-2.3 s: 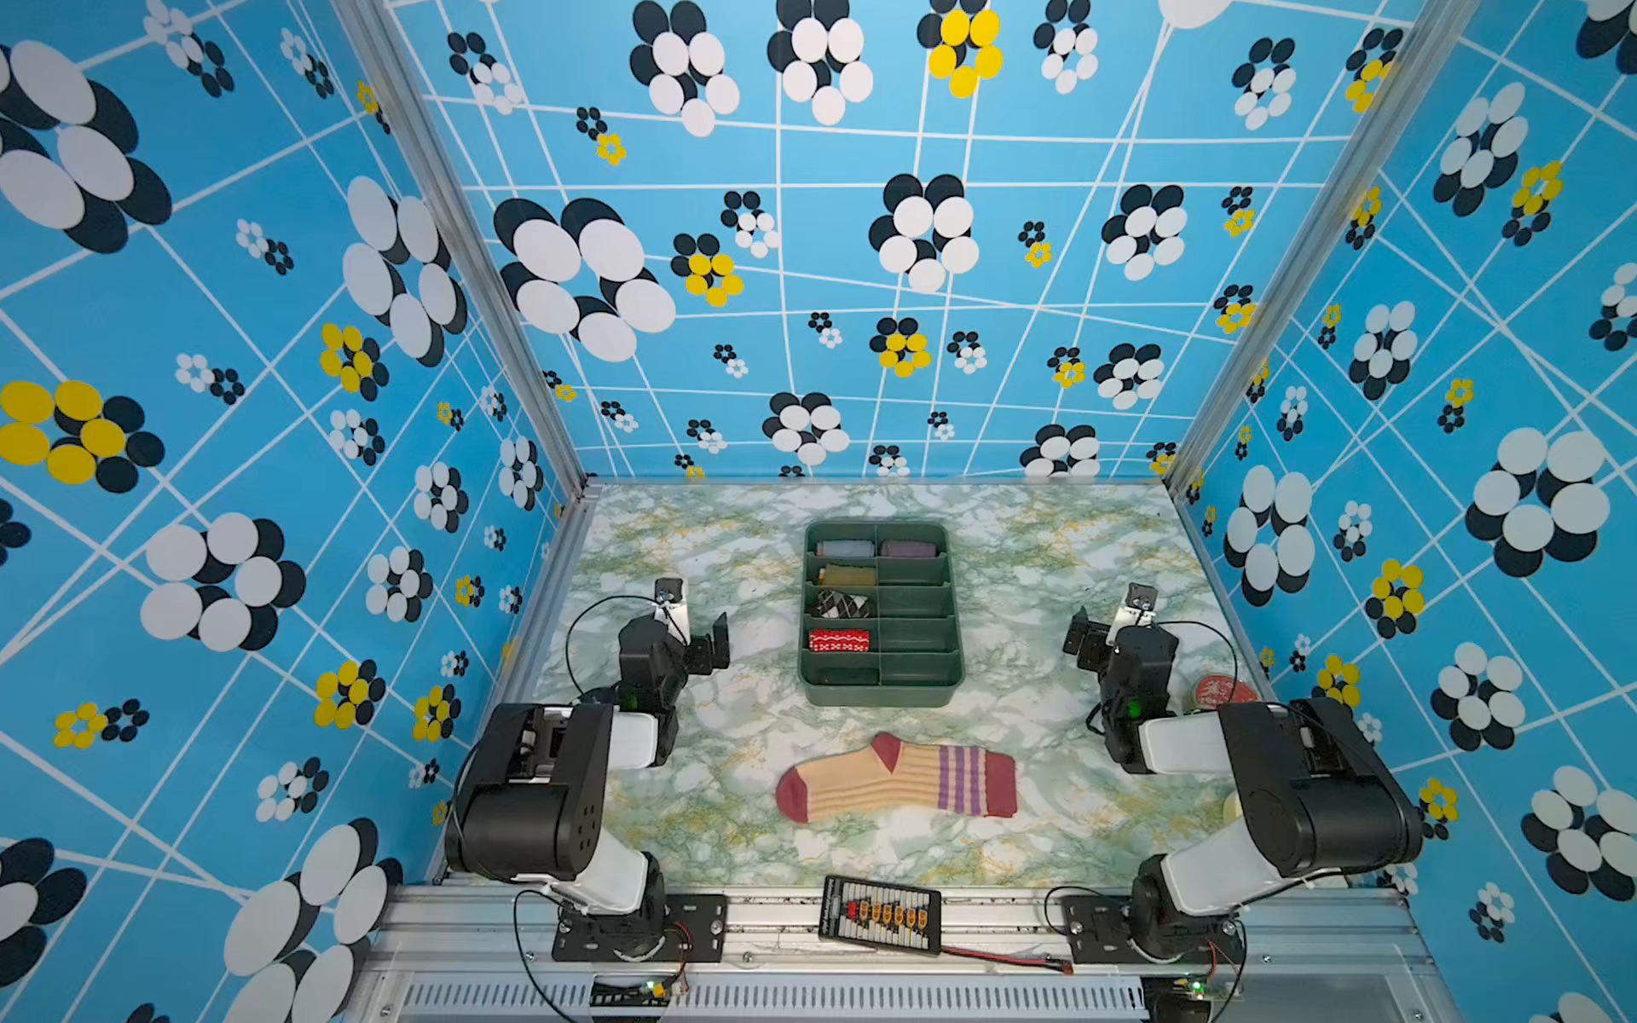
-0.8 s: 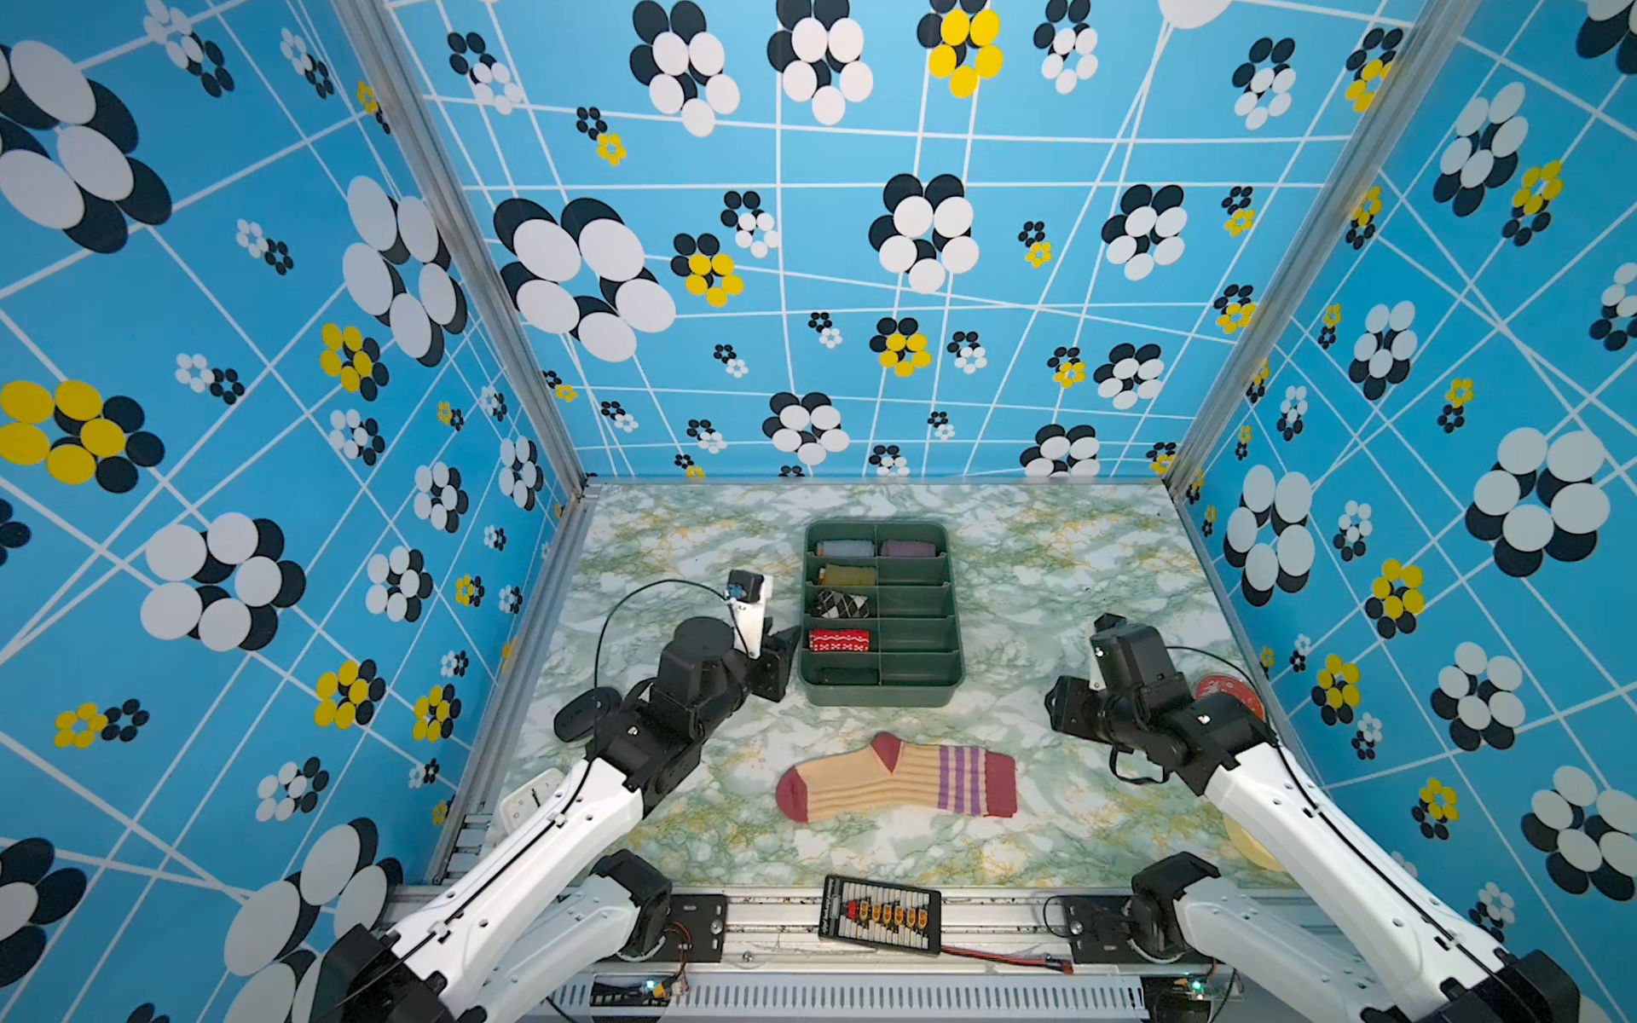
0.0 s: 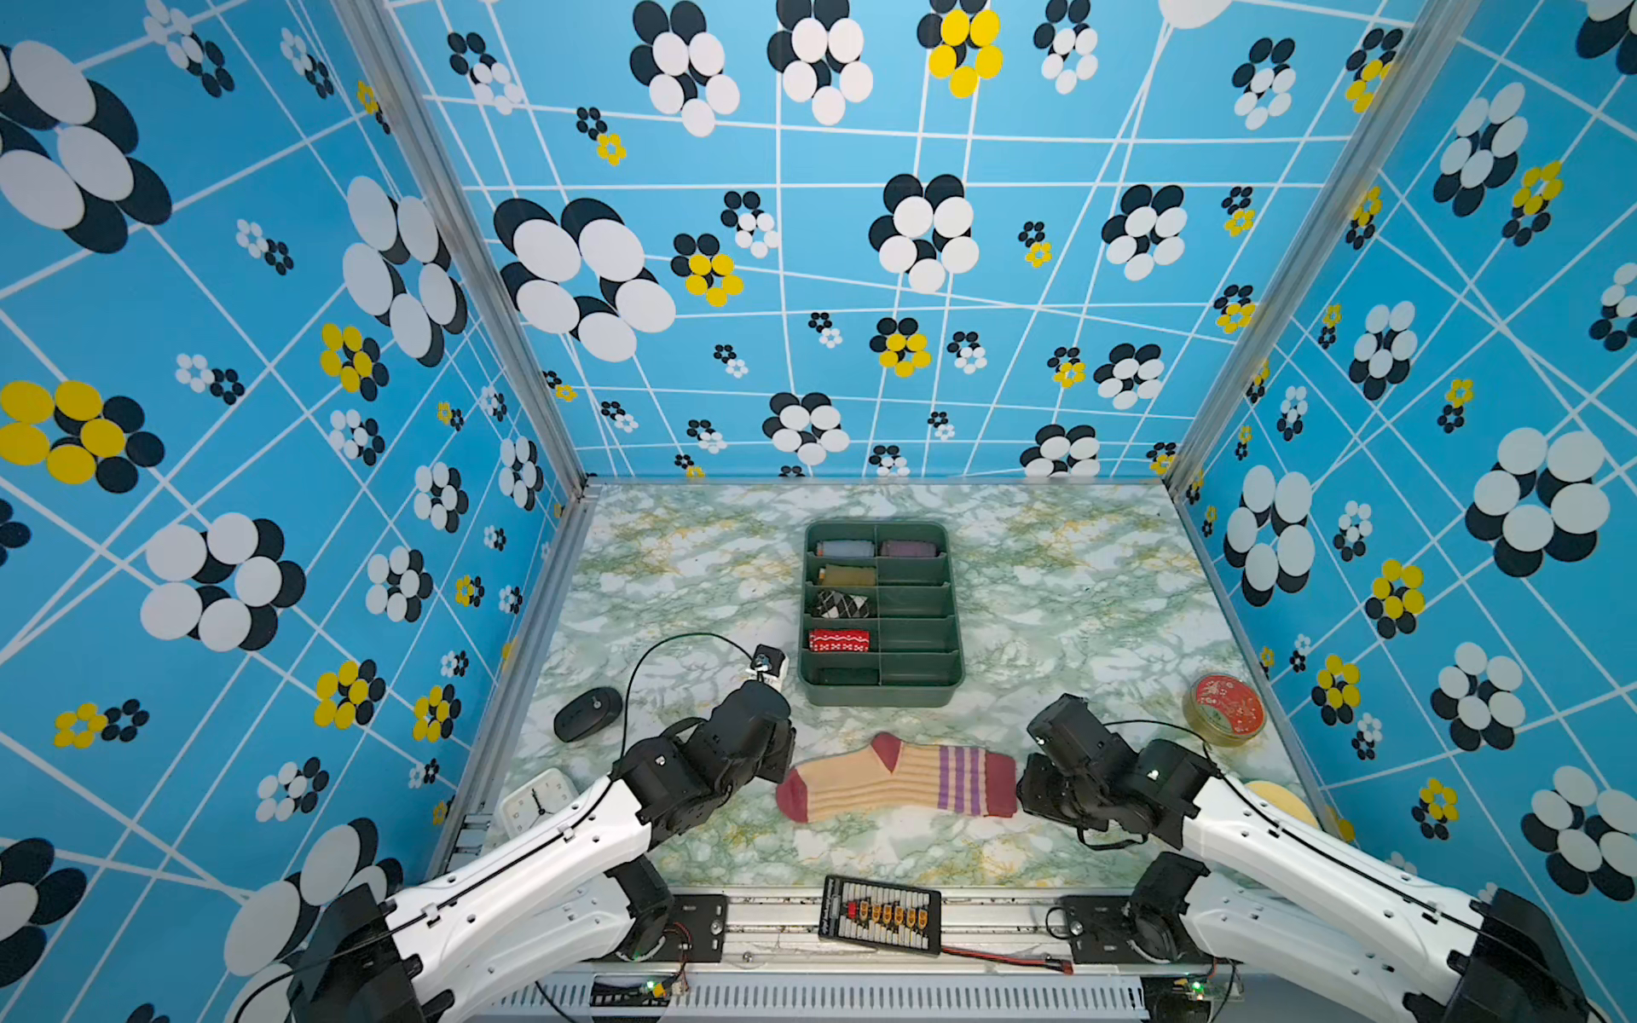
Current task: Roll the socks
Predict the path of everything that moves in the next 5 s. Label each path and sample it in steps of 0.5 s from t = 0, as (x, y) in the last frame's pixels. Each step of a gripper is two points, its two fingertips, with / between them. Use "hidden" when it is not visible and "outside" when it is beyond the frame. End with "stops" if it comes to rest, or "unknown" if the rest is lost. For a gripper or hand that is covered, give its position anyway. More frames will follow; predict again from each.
beige striped sock: (898, 777) (898, 777) (898, 777) (898, 777) (897, 777) (885, 777) (867, 777) (850, 779) stops
robot's right gripper: (1019, 790)/(1041, 797) (1009, 793)/(1029, 800) (1007, 801)/(1024, 808) (1002, 803)/(1017, 809) (1004, 803)/(1007, 804) (979, 784)/(980, 784) (939, 786)/(941, 785) (922, 792)/(924, 791) (902, 798)/(913, 793) (887, 799)/(908, 791) (928, 734)/(946, 733)

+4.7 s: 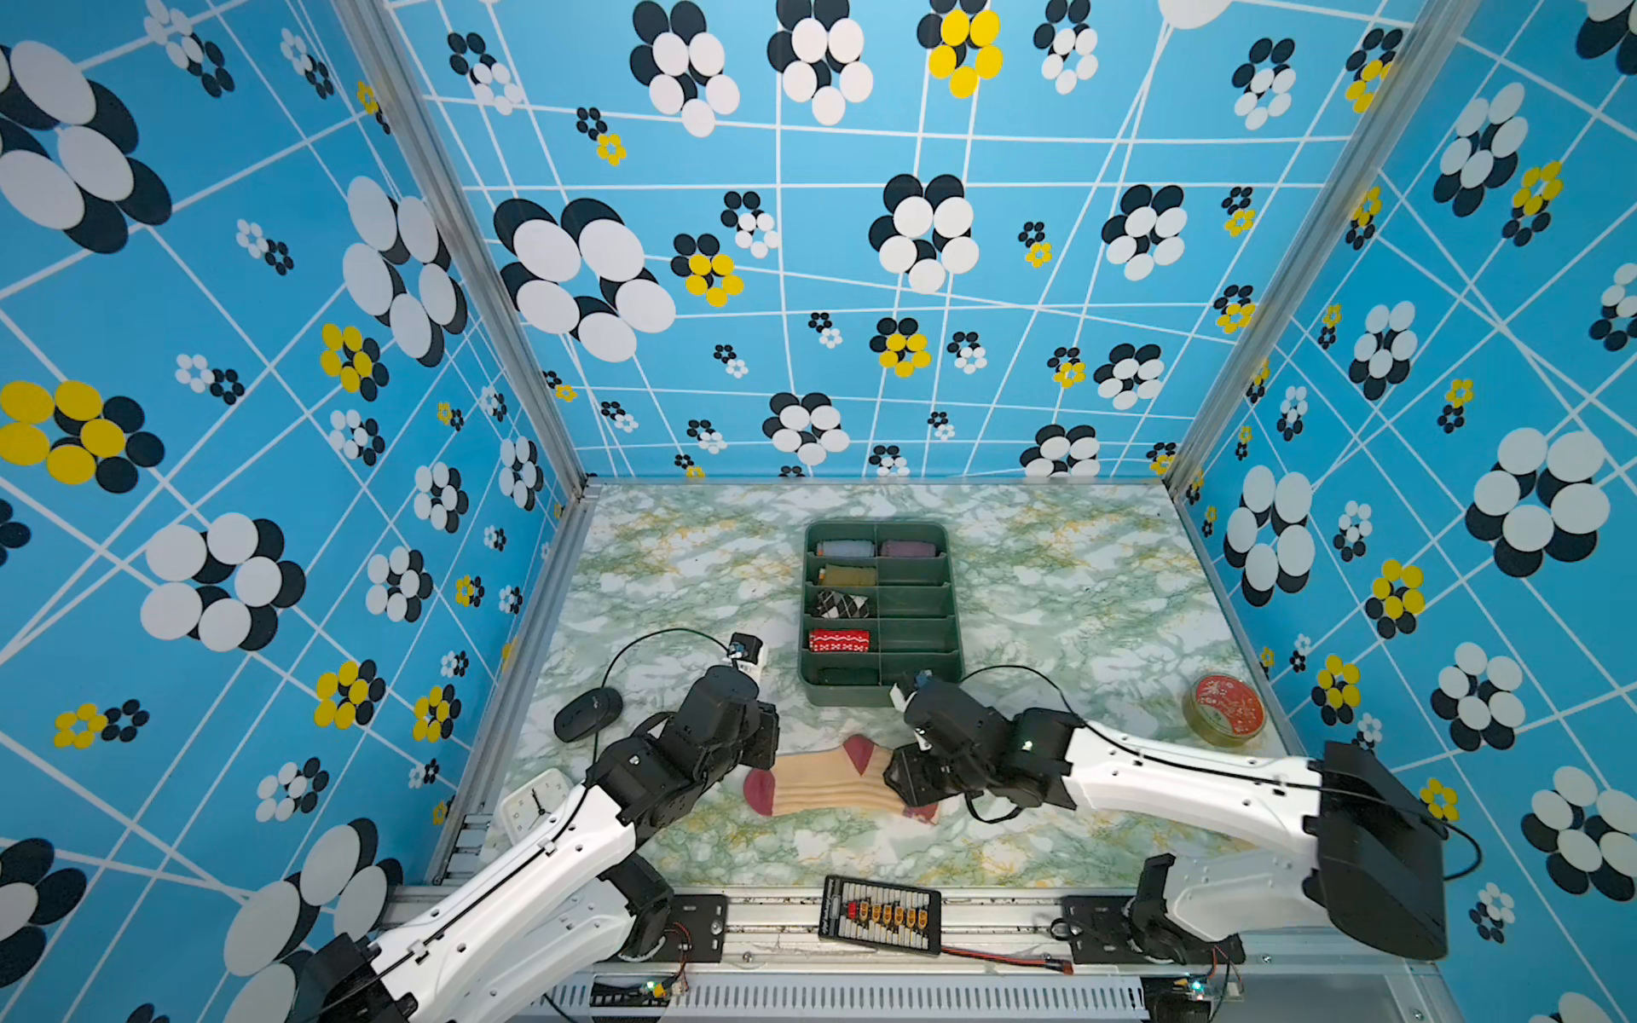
robot's left gripper: (765, 708)/(773, 710) (824, 722)/(824, 722) (909, 771)/(909, 771) (924, 785)/(924, 785) (921, 788)/(921, 788) (913, 781)/(913, 781) (910, 784)/(910, 784) stops
robot's right gripper: (886, 778)/(908, 772) (957, 757)/(970, 757) (941, 764)/(948, 765) (925, 762)/(929, 762) (923, 763)/(927, 764) (913, 764)/(918, 765) (914, 764)/(919, 765) (915, 753)/(926, 754) (942, 775)/(957, 780) (931, 790)/(947, 794) (920, 789)/(935, 794)

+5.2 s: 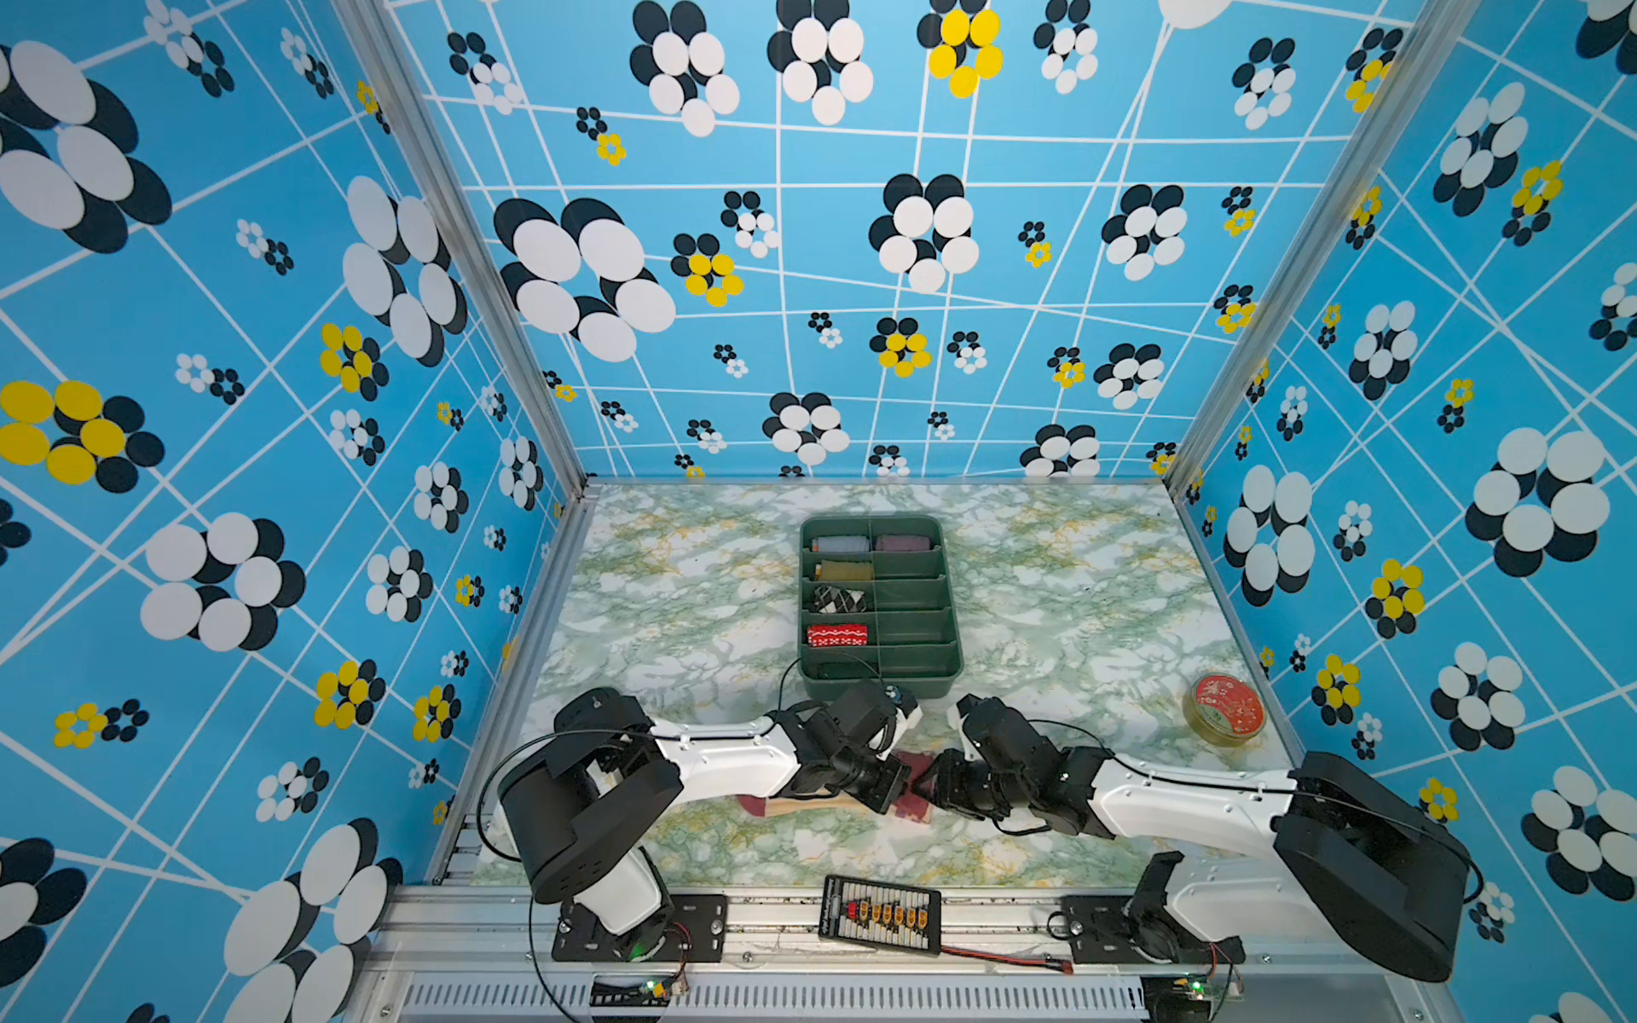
beige striped sock: (836, 780) (836, 780) (836, 780) (839, 780) (859, 779) (904, 775) (929, 777) stops
robot's left gripper: (904, 790)/(904, 790) (903, 790)/(903, 790) (903, 789)/(903, 789) (902, 789)/(902, 789) (888, 762)/(888, 762) (841, 762)/(841, 762) (832, 759)/(832, 759) (821, 749)/(821, 749) (817, 757)/(817, 757) (812, 774)/(812, 774) (813, 770)/(813, 770)
robot's right gripper: (914, 788)/(929, 793) (918, 788)/(927, 791) (919, 787)/(930, 790) (921, 787)/(923, 788) (945, 782)/(947, 782) (987, 765)/(990, 765) (1012, 766)/(1014, 765) (985, 762)/(987, 761) (975, 756)/(978, 754) (989, 740)/(991, 739) (972, 740)/(973, 738)

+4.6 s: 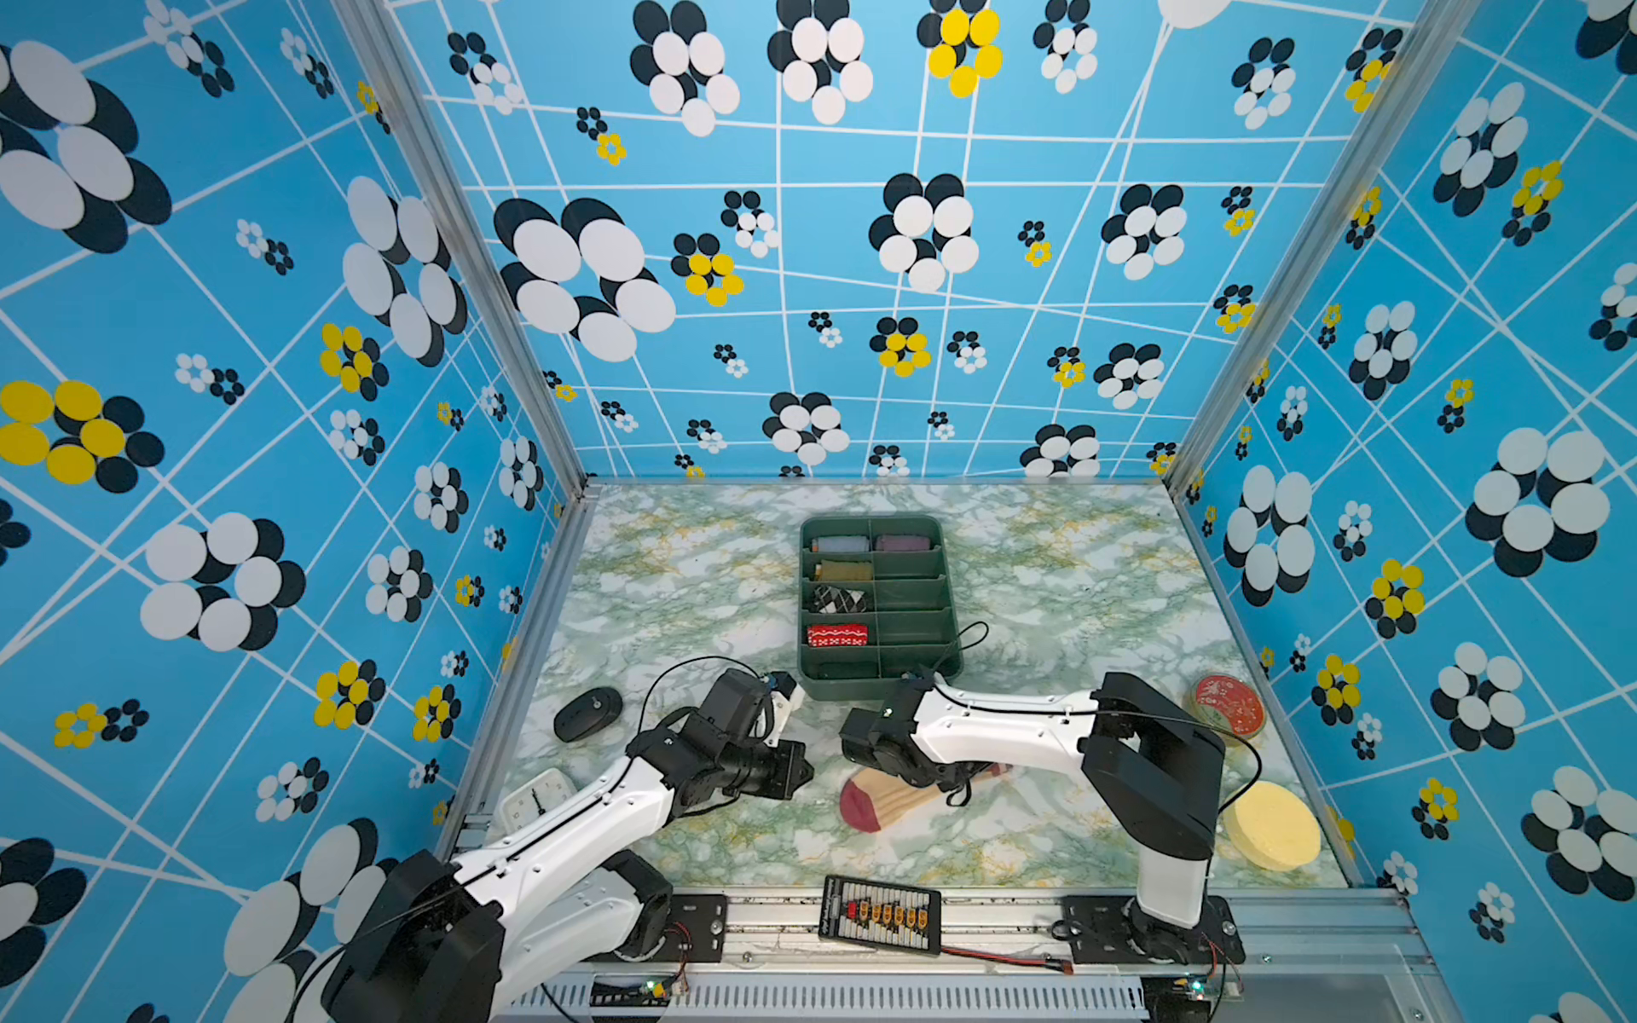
robot's left gripper: (812, 774)/(812, 774) (815, 764)/(815, 764) (812, 761)/(812, 761) (809, 765)/(809, 765) (820, 776)/(820, 776) (821, 770)/(821, 770) (821, 771)/(821, 771) (821, 771)/(821, 771) (822, 773)/(822, 773) (846, 796)/(846, 796) (847, 794)/(847, 794)
robot's right gripper: (989, 739)/(991, 738) (969, 744)/(971, 742) (969, 752)/(972, 750) (983, 749)/(986, 747) (979, 750)/(984, 748) (965, 757)/(977, 751) (948, 759)/(965, 751) (943, 758)/(962, 751) (962, 764)/(977, 758) (980, 760)/(989, 757) (992, 758)/(1000, 755)

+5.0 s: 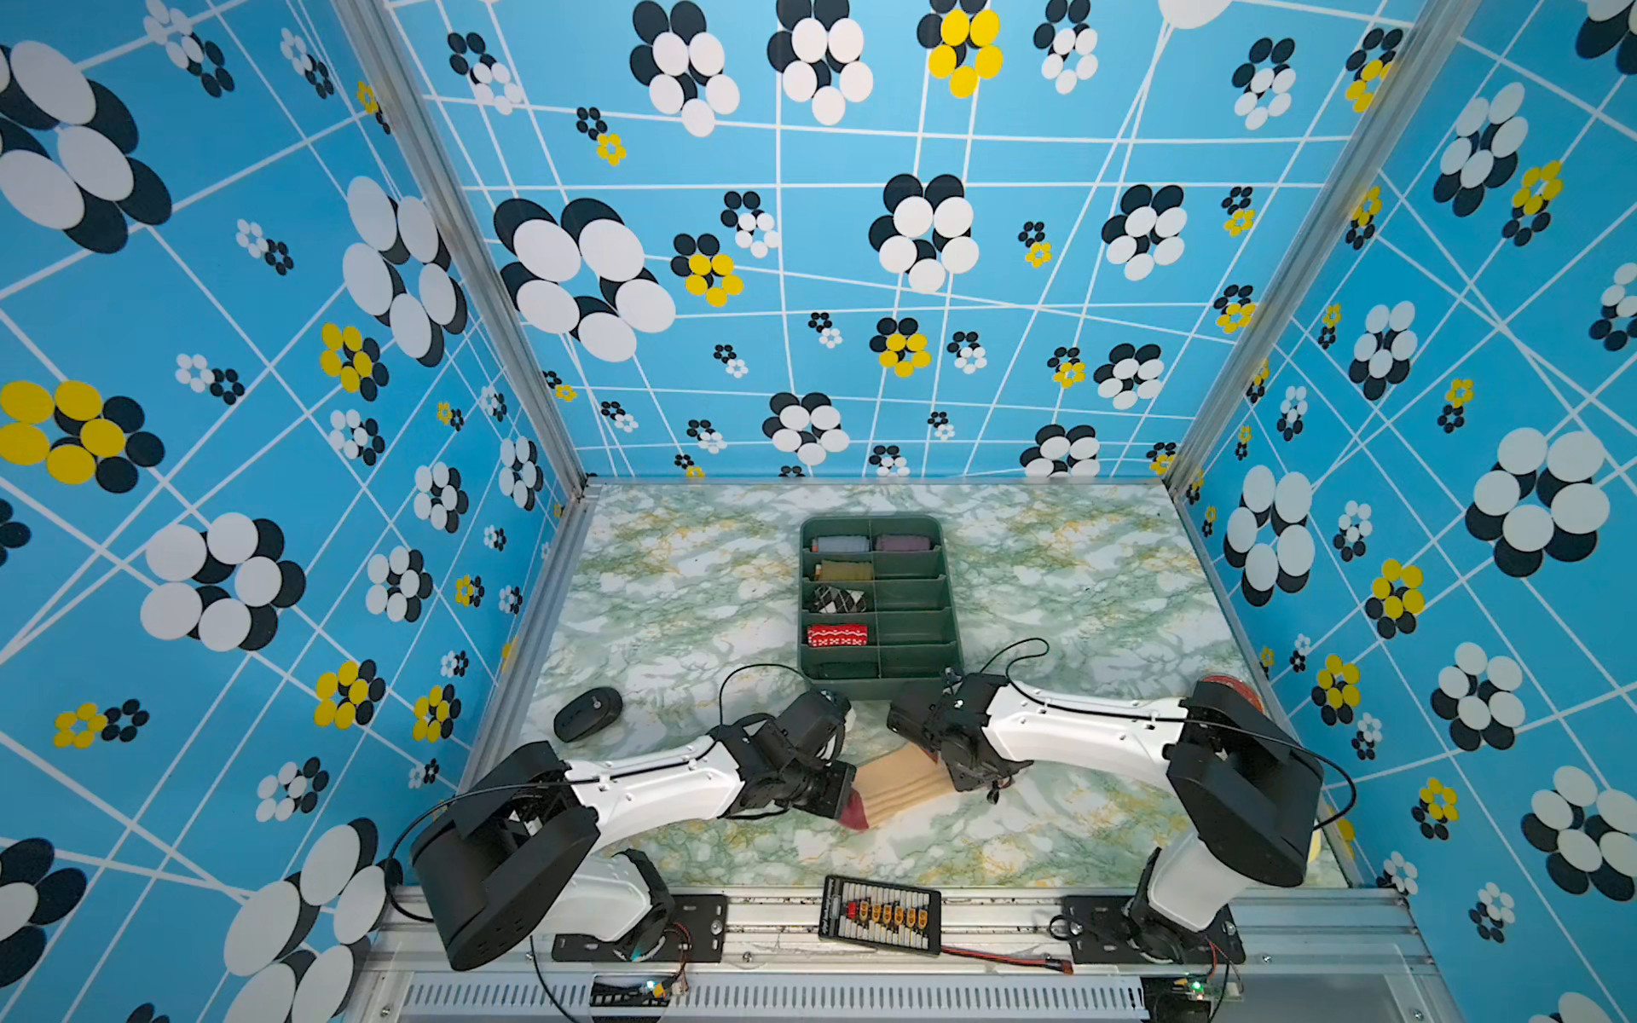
robot's left gripper: (847, 795)/(847, 795) (841, 780)/(841, 780) (843, 754)/(844, 754) (830, 746)/(831, 746) (845, 744)/(845, 744) (932, 747)/(932, 747) (985, 746)/(985, 746) (993, 741)/(993, 741) (985, 747)/(985, 747) (975, 747)/(975, 747) (972, 749)/(972, 749)
robot's right gripper: (992, 758)/(1000, 755) (995, 756)/(1003, 752) (990, 753)/(1004, 745) (979, 752)/(994, 744) (979, 729)/(1003, 723) (1042, 744)/(1062, 747) (1030, 741)/(1047, 746) (1022, 745)/(1038, 750) (1017, 746)/(1033, 750) (1014, 751)/(1028, 755) (1006, 747)/(1018, 750)

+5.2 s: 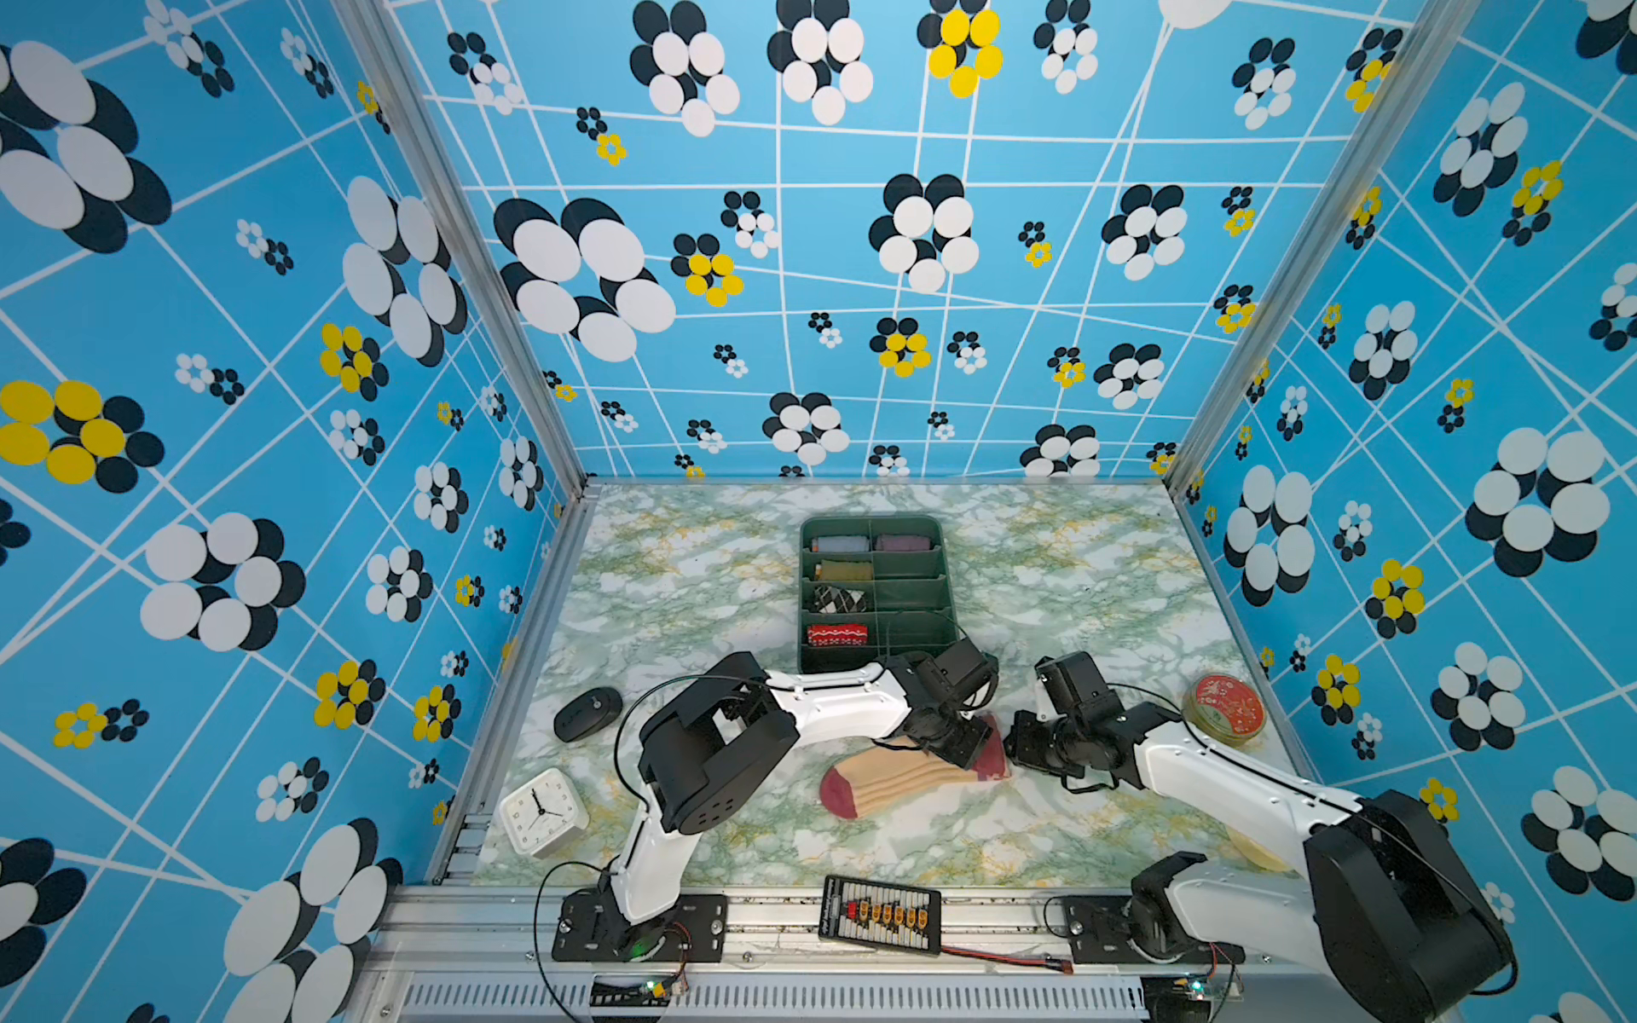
beige striped sock: (913, 765) (911, 767) (905, 768) (896, 770) (891, 770) (885, 770) (882, 770) (879, 770) stops
robot's left gripper: (971, 749)/(971, 749) (970, 750)/(970, 750) (962, 751)/(962, 751) (957, 753)/(957, 753) (952, 742)/(952, 742) (926, 743)/(926, 743) (906, 744)/(906, 744) (906, 742)/(906, 742) (921, 742)/(921, 742) stops
robot's right gripper: (1003, 748)/(1014, 751) (994, 744)/(1003, 747) (980, 741)/(994, 745) (975, 742)/(989, 746) (971, 744)/(985, 748) (961, 740)/(975, 742) (946, 743)/(961, 743) (938, 748)/(953, 748) (929, 745)/(944, 744) stops

